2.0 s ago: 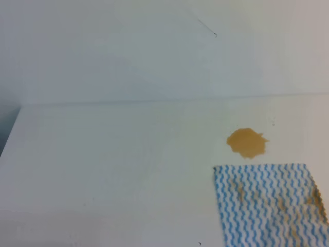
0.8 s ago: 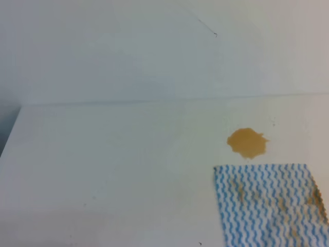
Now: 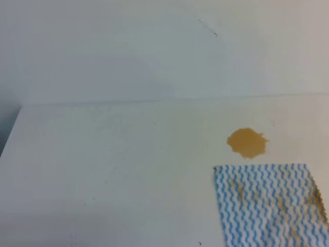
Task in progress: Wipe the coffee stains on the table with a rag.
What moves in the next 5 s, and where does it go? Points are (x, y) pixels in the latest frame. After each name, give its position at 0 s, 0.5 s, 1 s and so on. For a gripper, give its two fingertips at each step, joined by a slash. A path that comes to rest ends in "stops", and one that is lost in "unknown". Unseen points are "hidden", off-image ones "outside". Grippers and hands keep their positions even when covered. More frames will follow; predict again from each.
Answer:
blue and white wavy rag: (271, 206) (271, 206) (271, 206) (273, 208) (273, 207) (272, 207) (272, 207) (272, 207) (270, 189) (266, 158) (257, 152)
black robot gripper: outside (314, 150)/(317, 161) (265, 213)/(276, 220) (270, 227)/(280, 232) (273, 219)/(282, 224) (275, 206)/(281, 212) (270, 193)/(277, 199) (265, 197)/(273, 202) (263, 188)/(270, 192) (260, 147)/(266, 150) (248, 152)/(256, 157)

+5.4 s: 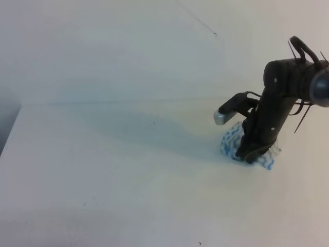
blue and white wavy rag: (250, 147) (260, 142) (282, 129) (259, 123) (217, 126) (241, 119) (273, 123) (187, 133) (138, 156) (140, 155) (113, 177)
black robot gripper: (238, 156)/(248, 163) (244, 148)/(256, 152) (262, 129)/(275, 134) (229, 117)/(238, 125) (191, 123)/(202, 128) (227, 111)/(240, 119) (256, 109)/(268, 123) (163, 134)/(174, 142) (115, 160)/(127, 163) (134, 157)/(146, 161) (111, 180)/(123, 183)

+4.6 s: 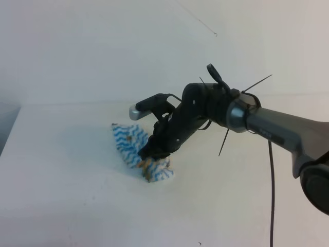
blue and white wavy rag: (142, 153) (105, 183) (128, 183) (191, 161) (236, 153) (232, 161) stops
black robot gripper: (140, 155)/(152, 160) (103, 187)/(116, 189) (127, 184)/(140, 185) (184, 151)/(200, 155) (213, 130)/(230, 142) (215, 126)/(229, 143) (228, 80)/(238, 98) outside outside outside outside

